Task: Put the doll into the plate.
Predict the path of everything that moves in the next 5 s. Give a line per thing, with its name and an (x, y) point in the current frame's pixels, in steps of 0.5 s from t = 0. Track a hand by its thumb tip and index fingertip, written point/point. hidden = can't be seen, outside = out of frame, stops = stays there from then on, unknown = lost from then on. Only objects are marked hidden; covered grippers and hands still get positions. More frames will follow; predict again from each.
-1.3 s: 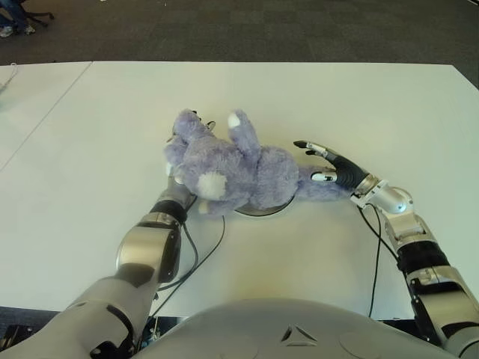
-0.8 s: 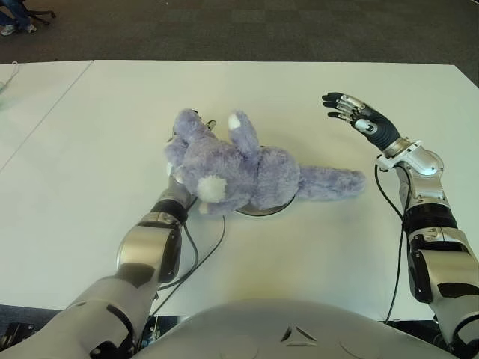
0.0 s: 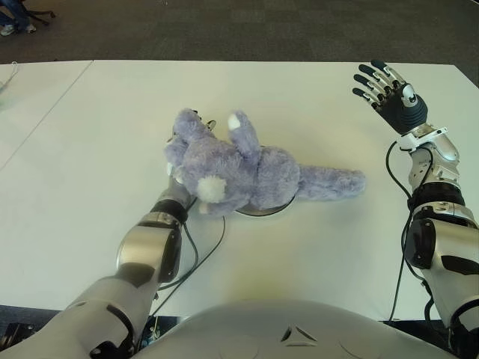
purple plush bunny doll: (244, 171) (244, 171) (244, 171) (241, 172) (238, 174) (236, 175) (231, 178) stops
right robot hand: (407, 86)/(372, 61) (370, 103)/(365, 84) (334, 121)/(354, 106) (329, 120)/(350, 107) (347, 115)/(349, 111) (348, 117)/(346, 111) (330, 120)/(337, 111) (319, 123)/(334, 111) stops

